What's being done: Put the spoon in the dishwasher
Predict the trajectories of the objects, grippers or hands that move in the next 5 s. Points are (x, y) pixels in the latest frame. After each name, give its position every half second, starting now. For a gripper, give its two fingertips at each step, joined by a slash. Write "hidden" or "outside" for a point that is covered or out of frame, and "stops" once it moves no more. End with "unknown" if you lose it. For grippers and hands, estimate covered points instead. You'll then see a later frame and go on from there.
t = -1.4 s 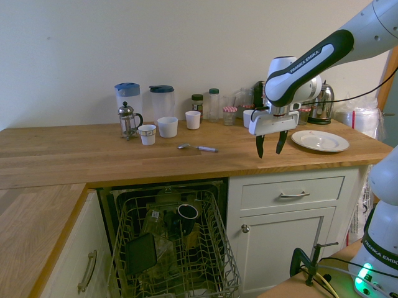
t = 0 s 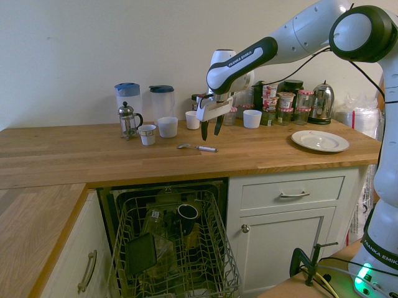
metal spoon with white handle: (198, 148) (198, 148) (198, 148) (198, 148) (198, 148) (198, 148) (197, 145) (196, 141) (195, 141) (200, 174) (200, 193)
robot gripper: (205, 140)/(216, 135) (197, 145)/(207, 138) (191, 149)/(200, 142) (189, 151)/(198, 145) (189, 152)/(197, 147) (191, 151)/(195, 148) (191, 147)/(195, 145) (191, 142)/(194, 140) (191, 140)/(195, 139) (196, 172)/(200, 172) (196, 190)/(200, 189)

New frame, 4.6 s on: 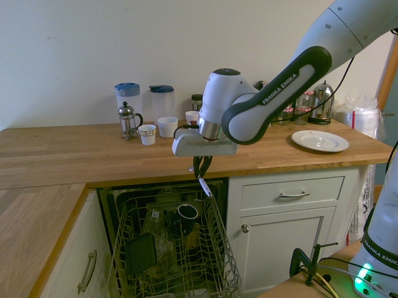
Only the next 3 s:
metal spoon with white handle: (201, 181) (200, 196) (199, 210) (199, 227) (200, 245) (199, 262) (193, 274)
robot gripper: (197, 179)/(201, 178) (196, 193)/(200, 192) (195, 207)/(200, 206) (196, 223)/(200, 223) (196, 242)/(201, 241) (196, 256)/(202, 255) (190, 256)/(207, 254)

